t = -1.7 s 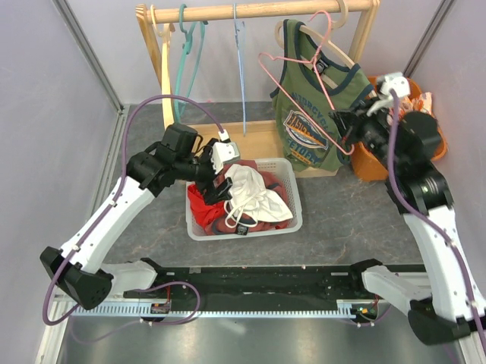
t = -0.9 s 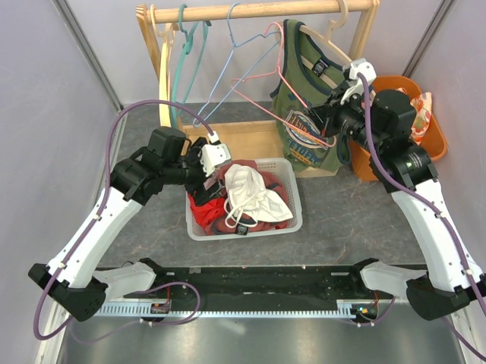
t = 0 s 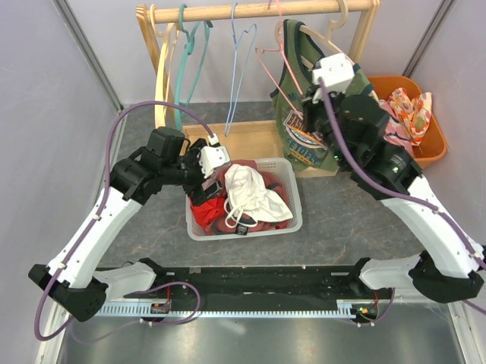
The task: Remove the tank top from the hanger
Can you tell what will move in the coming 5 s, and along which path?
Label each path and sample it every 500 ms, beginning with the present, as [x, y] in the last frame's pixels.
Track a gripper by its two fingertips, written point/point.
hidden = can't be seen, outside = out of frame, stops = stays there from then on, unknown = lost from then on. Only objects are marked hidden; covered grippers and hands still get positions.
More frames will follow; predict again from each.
green tank top: [316, 106] [316, 106] [316, 106] [316, 106] [316, 106] [316, 106] [315, 106] [312, 106] [300, 104] [293, 96] [298, 128]
wide cream hanger: [328, 61] [328, 61] [328, 61] [328, 61] [328, 61] [328, 61] [328, 61] [325, 61] [307, 59] [312, 59] [309, 110]
pink wire hanger: [287, 76] [288, 67] [268, 66] [259, 69] [253, 68] [248, 66] [248, 67] [248, 67] [249, 66] [248, 67] [245, 65]
robot's left gripper: [208, 168]/[218, 195] [205, 170]/[215, 197] [203, 170]/[214, 196] [200, 168]/[212, 195] [199, 168]/[211, 195] [198, 168]/[210, 194] [197, 167]/[209, 194] [197, 167]/[209, 194] [196, 166]/[208, 193] [195, 166]/[207, 192] [196, 163]/[208, 189]
robot's right gripper: [302, 95]/[302, 95] [296, 90]/[296, 90] [276, 89]/[276, 89] [274, 85]/[274, 85] [262, 99]/[278, 93] [340, 47]/[381, 47] [337, 61]/[368, 60] [338, 69]/[342, 69] [318, 68]/[319, 68] [323, 64]/[324, 64] [330, 123]/[331, 123]

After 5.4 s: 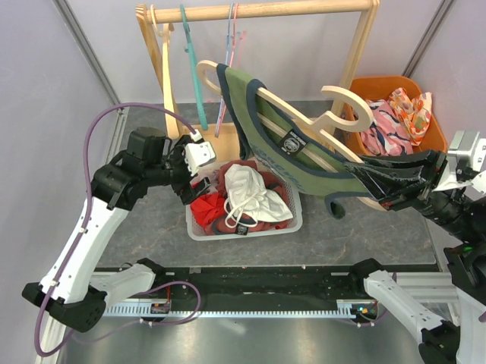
green tank top: [287, 148] [260, 110] [257, 121] [253, 141] [250, 167] [247, 195] [248, 199] [245, 200] [243, 201] [242, 200] [241, 197]
wide cream hanger: [298, 130] [284, 74] [289, 67] [273, 74] [257, 110] [245, 165] [240, 183] [234, 185] [230, 186] [224, 183] [221, 176]
pink wire hanger: [232, 65] hidden hidden [245, 61] [246, 62] [243, 64] [246, 67] [244, 68] stops
blue wire hanger: [226, 66] hidden hidden [242, 61] [244, 62] [241, 64] [242, 66] [239, 66] [234, 66] [235, 64] [237, 64]
robot's left gripper: [197, 163]/[209, 190] [194, 163]/[207, 190] [192, 162]/[205, 189] [192, 162]/[205, 189] [191, 163]/[204, 191] [192, 174]/[198, 210] [203, 173]/[207, 203] [209, 178]/[210, 190] [212, 182]/[213, 190] [211, 183]/[211, 183] [210, 174]/[210, 174]
robot's right gripper: [347, 156]/[348, 155] [333, 98]/[333, 97] [382, 103]/[383, 102] [320, 84]/[321, 82] [302, 115]/[303, 114] [275, 165]/[275, 164] [269, 179]/[269, 178] [264, 178]/[264, 178] [258, 178]/[258, 177] [259, 170]/[264, 150] [286, 164]/[296, 149]

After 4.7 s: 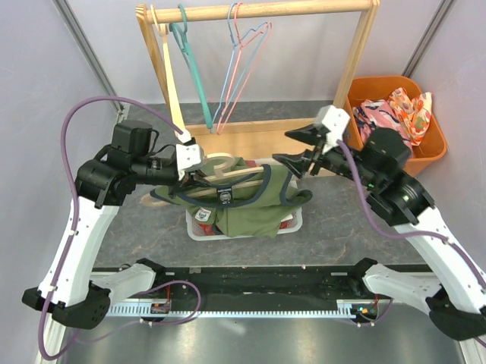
wide cream hanger: [221, 182] [220, 172] stops
robot's left gripper: [211, 183]/[211, 183] [210, 171]/[210, 171] [207, 171]/[207, 171] stops
robot's right gripper: [274, 154]/[285, 133] [282, 172]/[291, 158] [274, 175]/[281, 166] [273, 166]/[273, 166] [275, 172]/[282, 163] [269, 176]/[279, 166] [273, 176]/[284, 165] [275, 174]/[286, 163] [269, 168]/[269, 168] [298, 140]/[298, 140] [311, 150]/[311, 150]

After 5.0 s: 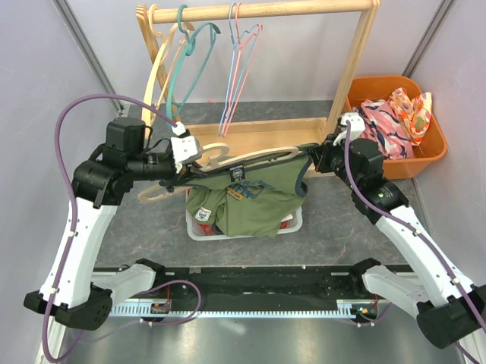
green tank top: [248, 196] [241, 199] [239, 200] [240, 200] [240, 200] [240, 200] [241, 198] [242, 198] stops
wide cream hanger: [218, 171] [208, 177] [215, 170] [220, 176] [222, 177] [230, 179] [261, 180] [274, 182] [283, 179] [293, 176] [343, 126]
robot's left gripper: [206, 173]/[206, 173] [197, 174]/[197, 174] [205, 169]/[205, 169] [211, 179]/[211, 179] [212, 180]/[212, 180] [213, 181]/[213, 181] [209, 162]/[211, 174] [208, 172]/[208, 172] [202, 166]/[202, 166] [204, 175]/[204, 175] [215, 200]/[215, 200]
robot's right gripper: [311, 150]/[311, 150] [284, 162]/[305, 150] [319, 138]/[351, 126] [277, 170]/[287, 137] [270, 190]/[272, 161] [270, 176]/[270, 176] [300, 185]/[300, 185] [309, 196]/[309, 196] [316, 202]/[316, 202] [343, 182]/[343, 182] [383, 146]/[383, 146]

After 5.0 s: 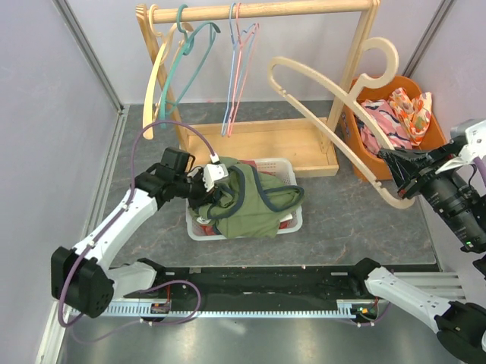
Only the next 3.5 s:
wide cream hanger: [346, 123] [349, 118] [334, 100] [319, 81] [303, 63] [295, 65] stops
robot's left gripper: [215, 200]/[215, 200] [214, 190]/[223, 212] [202, 166]/[215, 191] [191, 168]/[204, 197] [188, 165]/[202, 194] [183, 156]/[201, 182] [187, 160]/[205, 183] [188, 162]/[206, 184]
robot's right gripper: [384, 145]/[384, 145] [373, 136]/[373, 136] [336, 106]/[336, 106] [320, 83]/[320, 83] [318, 74]/[318, 74] [289, 96]/[319, 90] [306, 124]/[335, 114] [293, 140]/[319, 131]

